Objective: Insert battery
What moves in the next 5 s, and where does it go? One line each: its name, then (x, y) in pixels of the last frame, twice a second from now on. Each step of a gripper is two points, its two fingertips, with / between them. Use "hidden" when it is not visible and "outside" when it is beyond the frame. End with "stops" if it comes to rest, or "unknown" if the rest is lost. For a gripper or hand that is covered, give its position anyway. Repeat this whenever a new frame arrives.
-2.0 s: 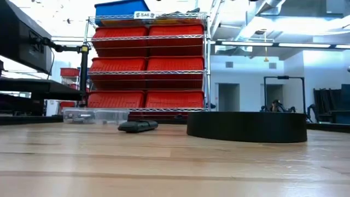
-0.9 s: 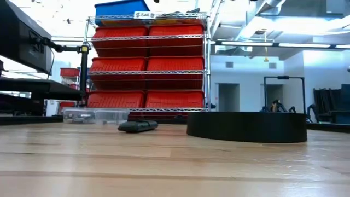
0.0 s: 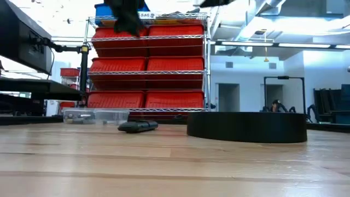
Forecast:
black remote control: (138, 126) (138, 126) (138, 126) (142, 126) (146, 126) (148, 126) (148, 126) (148, 126) (148, 126) (145, 125) (144, 125)
silver and black battery: (199, 5) (203, 22) (201, 21) (199, 23) (198, 25) (188, 41) (164, 76) (145, 101) (140, 112) (140, 116) (151, 91)
left gripper: (138, 37)/(141, 34) (124, 75)/(121, 72) (155, 89)/(145, 99) (137, 91)/(129, 96) (118, 93)/(114, 94) (106, 94)/(103, 91) (103, 92)/(100, 90) (98, 106)/(96, 104) (106, 122)/(106, 120) (113, 130)/(114, 126) (125, 126)/(125, 123)
right gripper: (200, 7)/(201, 5) (206, 24)/(206, 22) (203, 22)/(203, 20) (202, 25)/(202, 23) (200, 27)/(201, 25) (191, 42)/(192, 40) (170, 76)/(170, 73) (150, 102)/(151, 100) (146, 112)/(146, 109) (146, 116)/(146, 113) (156, 92)/(157, 89)

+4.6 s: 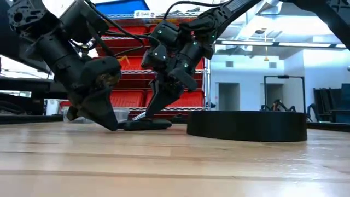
silver and black battery: (141, 116) (154, 85) (167, 55) (168, 56) (168, 58) (169, 59) (156, 81) (140, 108) (141, 115) (138, 118) (136, 118)
left gripper: (114, 131)/(115, 127) (128, 125)/(127, 122) (141, 119)/(139, 117) (131, 120)/(130, 118) (121, 121)/(121, 120) (110, 123)/(112, 121) (98, 87)/(97, 85) (82, 86)/(82, 84) (80, 98)/(79, 96) (96, 119)/(97, 116) (107, 128)/(109, 125)
right gripper: (147, 117)/(147, 113) (159, 86)/(159, 83) (171, 56)/(172, 54) (171, 57)/(172, 55) (172, 59)/(172, 56) (172, 60)/(173, 57) (161, 81)/(161, 78) (145, 108)/(145, 105) (146, 115)/(146, 112) (142, 119)/(143, 117) (139, 120)/(140, 117)

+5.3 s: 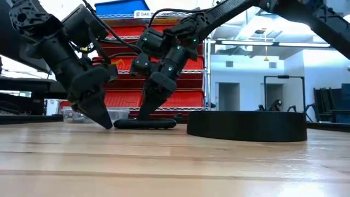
left gripper: (109, 129)/(110, 126) (110, 128)/(112, 126) (114, 124)/(115, 122) (107, 129)/(109, 126) (108, 127)/(110, 125) (118, 123)/(119, 121) stops
right gripper: (138, 120)/(141, 118) (150, 110)/(151, 107) (147, 104)/(150, 102) (161, 101)/(164, 99) (155, 101)/(158, 99) (154, 119)/(157, 117) (149, 113)/(152, 111) (148, 117)/(151, 115) (153, 113)/(155, 112) (153, 114)/(155, 112) (151, 117)/(153, 115)

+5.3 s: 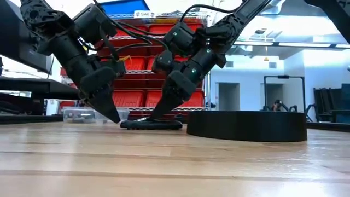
right gripper: (149, 119)/(151, 117) (148, 118)/(150, 116) (149, 117)/(150, 114) (153, 112)/(154, 110) (149, 114)/(150, 112) (147, 119)/(149, 117) (145, 119)/(147, 117) (143, 118)/(145, 115) (148, 113)/(151, 112) (152, 111)/(155, 109) (150, 116)/(152, 114)

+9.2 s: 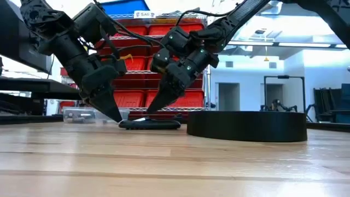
left gripper: (119, 123)/(121, 120) (119, 123)/(121, 120) (119, 123)/(121, 120) (119, 123)/(121, 120) (122, 120)/(124, 118) (134, 106)/(136, 104) (135, 110)/(137, 108) (137, 107)/(139, 105) (143, 100)/(145, 98) (141, 103)/(143, 101) (135, 109)/(137, 106)
right gripper: (147, 112)/(149, 110) (147, 114)/(149, 112) (147, 117)/(149, 115) (145, 119)/(147, 117) (145, 119)/(146, 117) (146, 120)/(147, 118) (152, 127)/(155, 122) (150, 118)/(153, 115) (152, 91)/(156, 89) (148, 103)/(152, 101) (144, 116)/(147, 114)

